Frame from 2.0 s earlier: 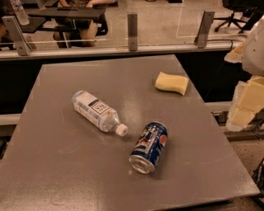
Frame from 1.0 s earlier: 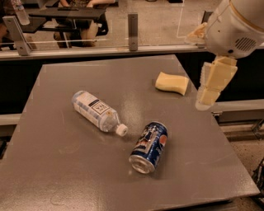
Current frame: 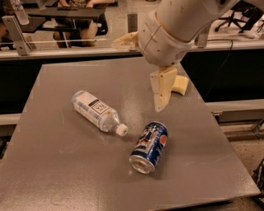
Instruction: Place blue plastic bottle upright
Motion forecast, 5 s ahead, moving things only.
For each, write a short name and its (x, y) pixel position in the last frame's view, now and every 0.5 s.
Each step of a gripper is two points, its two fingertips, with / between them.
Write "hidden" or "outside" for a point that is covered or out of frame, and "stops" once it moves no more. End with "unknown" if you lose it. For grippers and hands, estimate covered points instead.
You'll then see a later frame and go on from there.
robot gripper with yellow fingers: (113, 44)/(158, 110) (96, 63)/(152, 108) (79, 82)/(146, 106) (68, 100)/(141, 104) (67, 112)/(137, 103) (67, 121)/(133, 102) (69, 127)/(132, 102) (71, 131)/(131, 102) (76, 130)/(127, 104) (82, 125)/(121, 106) (89, 120)/(115, 108)

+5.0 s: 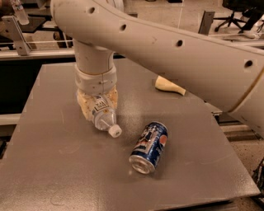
clear plastic bottle with blue label: (100, 110) (89, 97) (82, 82) (78, 81) (75, 82) (71, 85) (65, 89) (54, 97) (45, 103) (41, 107) (40, 112)
robot gripper with yellow fingers: (89, 120)/(115, 108) (75, 102)/(104, 101) (67, 82)/(97, 91) (67, 71)/(94, 91) (66, 65)/(90, 90) (65, 68)/(81, 92) (61, 75)/(72, 96) (52, 82)/(62, 104) (42, 89)/(50, 110) (40, 93)/(47, 114) (39, 97)/(46, 118)

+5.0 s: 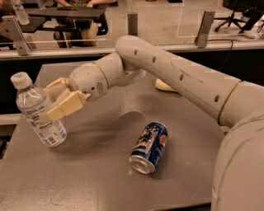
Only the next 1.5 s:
clear plastic bottle with blue label: (40, 112) (41, 115) (42, 118) (47, 116)
robot gripper with yellow fingers: (39, 97)/(46, 118) (40, 99)/(48, 121) (39, 100)/(50, 124) (44, 91)/(68, 133)

